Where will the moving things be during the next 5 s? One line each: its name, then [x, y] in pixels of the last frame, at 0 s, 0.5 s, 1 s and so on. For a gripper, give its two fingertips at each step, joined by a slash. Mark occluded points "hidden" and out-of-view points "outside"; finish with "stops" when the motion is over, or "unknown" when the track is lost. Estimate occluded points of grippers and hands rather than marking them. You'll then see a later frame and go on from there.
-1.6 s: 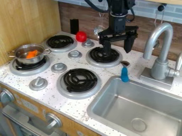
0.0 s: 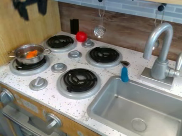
orange toy food: [32, 54] [32, 54] [32, 54] [32, 54] [33, 54] [33, 54] [33, 54] [33, 54] [33, 53] [31, 54] [28, 55]
small steel pot: [30, 54] [30, 54] [30, 54] [30, 54] [30, 54] [30, 53] [30, 53] [30, 53] [30, 53] [28, 54] [25, 54]
black robot gripper: [26, 20]/[44, 15] [18, 37]/[33, 30] [12, 50]/[27, 43] [12, 56]/[27, 50] [13, 58]/[28, 52] [15, 58]/[29, 52] [13, 54]/[28, 48] [15, 54]/[30, 48] [17, 55]/[32, 48] [18, 56]/[32, 50] [21, 58]/[33, 54]

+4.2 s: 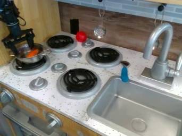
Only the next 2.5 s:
orange toy food: [33, 53] [30, 55] [27, 50] [28, 37] [40, 52] [43, 71]
small steel pot: [30, 53] [27, 54] [24, 55] [23, 57] stops
black robot gripper: [17, 55]/[32, 48] [19, 57]/[32, 52] [21, 52]/[31, 48] [24, 37]/[31, 34] [35, 52]/[43, 49] [38, 72]/[47, 69]

